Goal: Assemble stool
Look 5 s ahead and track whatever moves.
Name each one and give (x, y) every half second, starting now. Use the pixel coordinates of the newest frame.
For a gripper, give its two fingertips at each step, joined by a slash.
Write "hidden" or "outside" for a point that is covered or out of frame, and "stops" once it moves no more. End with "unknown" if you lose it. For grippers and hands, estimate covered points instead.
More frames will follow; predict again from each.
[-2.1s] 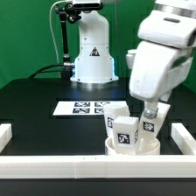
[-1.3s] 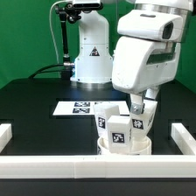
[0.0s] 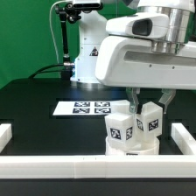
white stool leg: (149, 124) (162, 125) (174, 126) (176, 126) stops
white stool leg: (121, 134) (131, 134) (142, 134) stops
white stool leg: (123, 121) (136, 121) (148, 121) (151, 121) stops
round white stool seat: (132, 148) (144, 148) (156, 149) stops
gripper: (140, 112)/(158, 113) (156, 111)/(178, 113) (168, 110)/(189, 114) (169, 110)/(187, 114) (161, 107)/(192, 113) (160, 101)/(194, 106) (163, 103)/outside (160, 103)/outside (163, 104)/(193, 103) (172, 106)/(187, 105) (178, 107)/(178, 105)

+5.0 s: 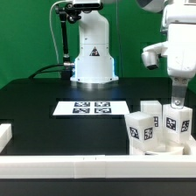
white stool leg: (176, 126) (176, 126) (176, 126) (176, 127) (175, 127) (173, 127) (176, 126) (176, 126) (173, 127) (168, 127) (168, 128)
white stool leg: (142, 133) (142, 133) (142, 133) (141, 133) (141, 132) (139, 131) (139, 130) (138, 128) (138, 126) (138, 124) (138, 124)
white stool leg: (152, 121) (152, 121) (152, 121) (155, 121) (157, 122) (159, 122) (163, 122) (167, 122) (171, 123) (175, 123) (174, 123)
gripper: (178, 107)/(178, 105) (189, 109)/(175, 106) (194, 112)/(170, 106) (190, 118)/(168, 112) (182, 117)/(169, 113) (177, 116)/(169, 113) (178, 114)/(181, 113) (175, 114)/(185, 116) (166, 112)/(182, 116) (163, 114)/(183, 120) (165, 113)/(184, 120)

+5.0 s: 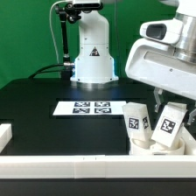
white stool leg: (168, 128) (168, 129) (168, 129) (172, 130) stops
gripper: (165, 113)/(184, 120) (165, 116)/(181, 121) (167, 117)/(179, 120) (164, 110)/(188, 116) (163, 109)/(192, 114) (164, 104)/outside (162, 104)/outside (164, 104)/(193, 103) (169, 104)/(184, 104) (174, 105)/(172, 105) (173, 108)/(160, 106)

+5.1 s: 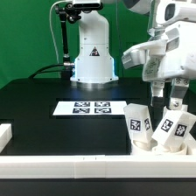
white stool leg: (172, 130) (172, 131) (172, 131) (170, 130) (164, 129) (162, 128) (159, 129) (156, 130) (154, 130) (151, 130) (152, 131)
white stool leg: (139, 125) (139, 125) (138, 126) (136, 126) (134, 122) (138, 121) (141, 121) (141, 121) (141, 121) (144, 121) (142, 122)
white stool leg: (174, 124) (175, 124) (173, 124) (170, 123) (171, 124) (177, 126) (181, 129) (180, 129) (179, 129) (182, 129) (182, 128)
round white stool seat: (159, 150) (159, 150) (158, 150) (155, 149) (151, 146) (153, 146) (155, 147) (155, 147) (154, 148) (157, 148) (158, 148)
gripper: (173, 108)/(157, 106) (181, 121)/(162, 115) (185, 127)/(166, 119) (176, 126)/(166, 122) (162, 125)/(158, 119) (157, 124)/(161, 119) (148, 124)/(159, 121) (146, 123)/(162, 124) (141, 123)/(160, 125) (143, 124)/(163, 127) (148, 125)/(166, 129)

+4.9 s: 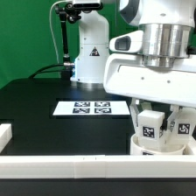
white stool leg: (151, 131) (149, 130) (147, 129) (145, 129) stops
white stool leg: (142, 122) (143, 122) (145, 122) stops
gripper: (145, 124)/(164, 128) (151, 124)/(166, 128) (149, 123)/(159, 128) (149, 113)/(164, 119) (148, 106)/(169, 111) (140, 105)/(174, 108) (141, 99)/(182, 100) (140, 97)/(180, 98) (135, 95)/(174, 96) (137, 99)/(172, 95) (136, 100)/(160, 95)

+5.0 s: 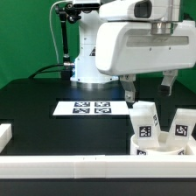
white stool leg: (145, 129) (145, 129) (145, 129) (145, 129) (145, 130) (144, 131) (145, 131) (147, 131) (150, 131) (147, 131) (147, 131)
white stool leg: (147, 122) (147, 122) (147, 122) (147, 122) (146, 122) (143, 122) (142, 123) stops
round white stool seat: (158, 147) (158, 147) (158, 147) (158, 147) (158, 148) (157, 148) (156, 149) stops
gripper: (136, 100)/(160, 95) (140, 104)/(150, 97) (149, 110)/(143, 101) (152, 118)/(141, 108) (148, 122)/(142, 114) (146, 121)/(142, 115) (143, 120)/(146, 116) (141, 117)/(154, 116) (144, 116)/(161, 117) (139, 116)/(159, 118) (141, 115)/(160, 120)

